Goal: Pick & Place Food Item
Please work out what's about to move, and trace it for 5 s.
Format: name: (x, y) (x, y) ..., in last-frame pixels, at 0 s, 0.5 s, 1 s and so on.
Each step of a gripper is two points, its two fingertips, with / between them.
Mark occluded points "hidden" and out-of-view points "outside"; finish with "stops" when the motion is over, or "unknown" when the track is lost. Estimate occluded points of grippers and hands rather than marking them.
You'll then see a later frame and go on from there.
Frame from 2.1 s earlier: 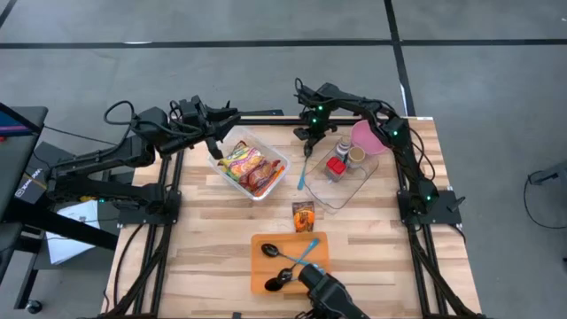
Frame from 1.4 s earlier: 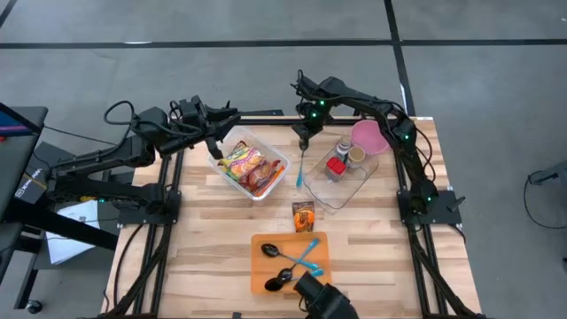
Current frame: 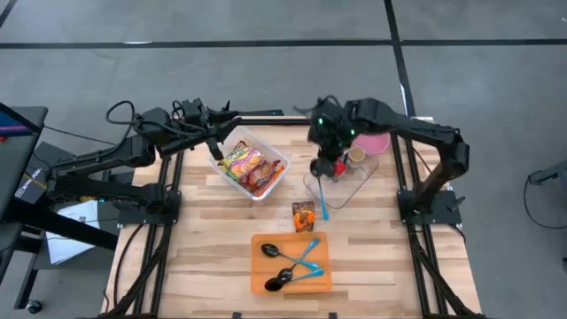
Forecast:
black spoon with blue handle: (320, 190) (317, 218) (307, 233) (300, 243) (298, 258) (297, 260) (297, 263) (298, 269) stops
robot's left gripper: (239, 112)/(242, 117) (249, 119)/(251, 124) (245, 117)/(248, 122) (231, 106)/(234, 111) (215, 96)/(221, 100) stops
robot's right gripper: (317, 163)/(317, 163) (309, 197)/(309, 197) (295, 215)/(295, 215) (283, 229)/(283, 229) (282, 249)/(282, 249) (276, 254)/(276, 254) (278, 255)/(278, 255) (277, 257)/(275, 255) (274, 244)/(273, 240) (285, 222)/(285, 218) (291, 222)/(291, 218)

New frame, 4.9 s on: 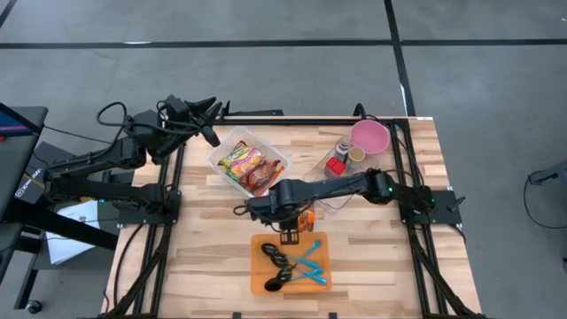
robot's right gripper: (289, 223)/(289, 218) (305, 232)/(303, 228) (302, 227)/(299, 223) (306, 222)/(303, 219) (304, 221)/(301, 219) (300, 216)/(297, 214) (300, 216)/(296, 213) (314, 221)/(306, 214) (311, 224)/(303, 218) (310, 228)/(302, 223) (308, 227)/(306, 226)

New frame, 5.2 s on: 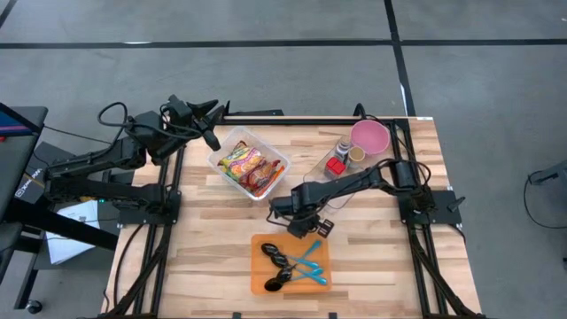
orange and brown food pouch: (303, 216) (303, 215) (302, 212) hidden hidden hidden (315, 198) (315, 188) (306, 158) (294, 147) (299, 144)
robot's left gripper: (219, 100)/(224, 105) (219, 100)/(224, 105) (219, 100)/(224, 105) (219, 100)/(224, 105) (219, 100)/(224, 105) (219, 101)/(224, 106) (221, 106)/(225, 110) (264, 145)/(264, 150) (278, 155)/(279, 169) (275, 130)/(280, 143) (278, 134)/(283, 143)
robot's right gripper: (308, 226)/(307, 225) (299, 220)/(299, 219) (293, 215)/(292, 215) (295, 210)/(295, 210) (304, 205)/(304, 205) (309, 197)/(309, 196) (324, 197)/(324, 197) (313, 203)/(313, 203) (303, 156)/(303, 156) (290, 157)/(290, 156) (293, 151)/(293, 151)

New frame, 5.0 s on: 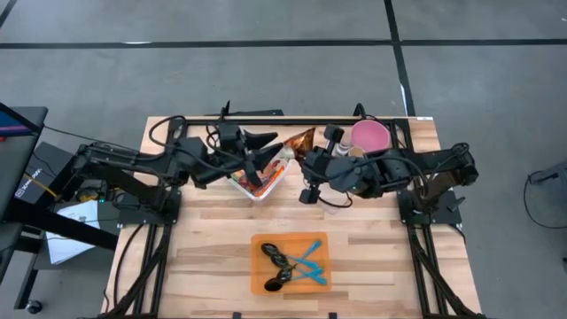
orange and brown food pouch: (299, 144) (298, 144) (299, 143) (291, 134) (283, 123) (287, 134) (286, 143) (287, 143) (289, 142) hidden hidden
robot's left gripper: (278, 134)/(283, 143) (281, 139)/(285, 148) (285, 144)/(285, 145) (273, 129)/(273, 129) (263, 117)/(263, 116) (264, 127)/(264, 127) (263, 136)/(263, 136) (263, 137)/(263, 137) (265, 132)/(266, 135) (241, 112)/(245, 121) (236, 104)/(242, 113)
robot's right gripper: (293, 151)/(293, 151) (293, 150)/(293, 150) (293, 151)/(293, 150) (290, 163)/(293, 156) (308, 174)/(312, 162) (307, 168)/(315, 152) (301, 157)/(308, 140) (297, 148)/(298, 147) (313, 134)/(313, 134) (335, 144)/(335, 144) (326, 164)/(326, 164)

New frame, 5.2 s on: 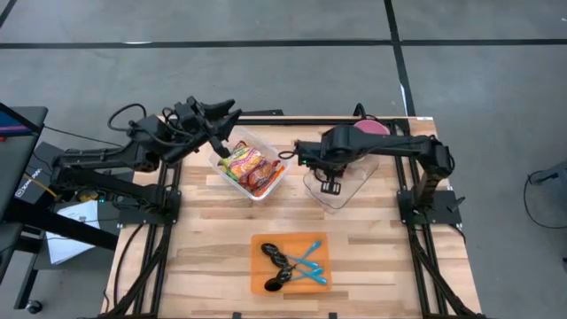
robot's left gripper: (235, 101)/(241, 109) (234, 96)/(241, 105) (235, 97)/(241, 106) (235, 97)/(241, 106) (235, 97)/(241, 105) (235, 97)/(241, 106) (254, 149)/(254, 154) (241, 158)/(241, 158) (227, 172)/(227, 172) (228, 180)/(228, 180) (221, 176)/(221, 176)
robot's right gripper: (332, 169)/(332, 169) (349, 179)/(349, 179) (357, 172)/(357, 172) (357, 167)/(357, 167) (355, 170)/(356, 165) (347, 167)/(349, 162) (331, 183)/(331, 182) (338, 203)/(338, 203) (338, 200)/(338, 200) (335, 190)/(335, 190) (334, 184)/(334, 184)

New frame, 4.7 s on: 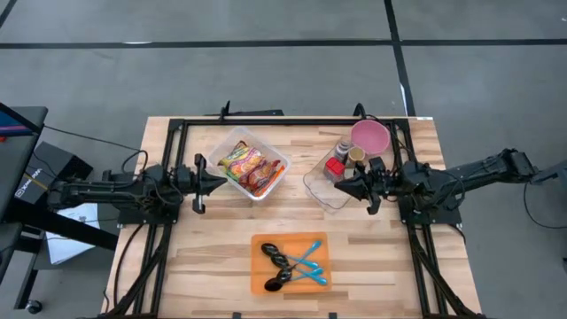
robot's right gripper: (334, 185)/(334, 185) (334, 184)/(334, 184) (334, 192)/(334, 192) (338, 183)/(338, 183) (362, 188)/(362, 188) (363, 187)/(363, 187) (356, 196)/(356, 196) stops

